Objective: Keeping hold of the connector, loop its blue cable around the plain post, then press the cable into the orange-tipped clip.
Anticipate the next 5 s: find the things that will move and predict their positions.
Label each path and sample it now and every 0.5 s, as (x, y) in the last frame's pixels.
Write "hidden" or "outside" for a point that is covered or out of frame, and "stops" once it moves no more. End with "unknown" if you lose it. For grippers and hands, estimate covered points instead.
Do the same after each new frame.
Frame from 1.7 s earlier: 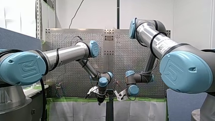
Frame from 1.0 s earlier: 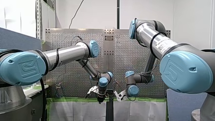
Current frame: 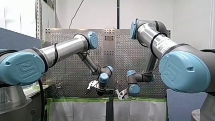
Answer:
thin blue cable with connector: (93, 81) (93, 81) (94, 81) (95, 81) (96, 80) (97, 79) (98, 79) stops
robot's left gripper: (101, 95) (104, 92) (104, 96) (105, 93) (102, 96) (100, 98) (105, 90) (110, 82) (111, 81) (109, 84) (111, 84)
robot's right gripper: (126, 93) (129, 93) (131, 93) (131, 94) (131, 90) (132, 85) (133, 84) (136, 83) stops

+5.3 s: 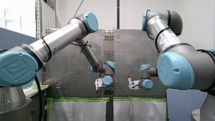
robot's left gripper: (110, 83) (109, 85) (109, 82) (108, 79) (106, 80) (106, 78) (106, 79) (105, 79) (107, 81) (113, 83) (114, 81)
robot's right gripper: (137, 83) (137, 83) (137, 83) (137, 82) (138, 81) (138, 79) stops

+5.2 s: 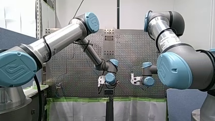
robot's left gripper: (114, 83) (116, 84) (115, 84) (115, 83) (118, 76) (114, 72) (109, 69) (104, 66) (98, 62) (96, 62) (96, 62)

